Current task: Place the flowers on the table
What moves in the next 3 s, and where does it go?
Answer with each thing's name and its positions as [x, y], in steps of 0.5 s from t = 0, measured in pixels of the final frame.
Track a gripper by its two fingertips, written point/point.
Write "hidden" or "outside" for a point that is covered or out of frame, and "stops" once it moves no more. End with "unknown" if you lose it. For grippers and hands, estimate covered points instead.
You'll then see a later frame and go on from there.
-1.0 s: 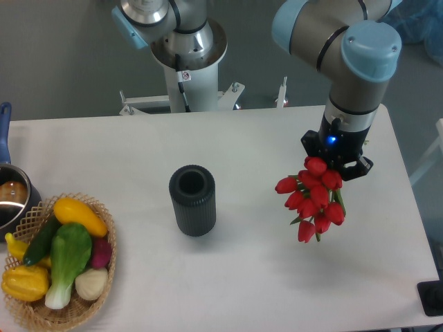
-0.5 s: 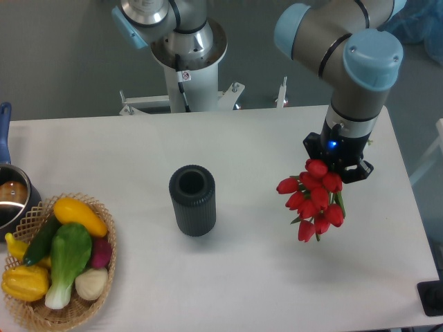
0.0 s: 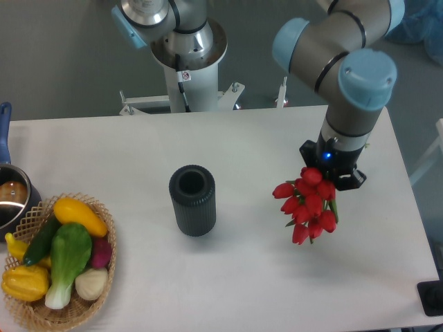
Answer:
red tulip bouquet: [315, 197] [295, 210] [290, 212] [287, 216] [282, 219] [266, 229] [259, 225]
gripper: [325, 187]/[322, 185] [306, 199]/[304, 197] [301, 201]/[298, 199] [297, 207]/[294, 205] [294, 207]/[291, 205] [305, 218]/[273, 194] [326, 211]/[292, 189]

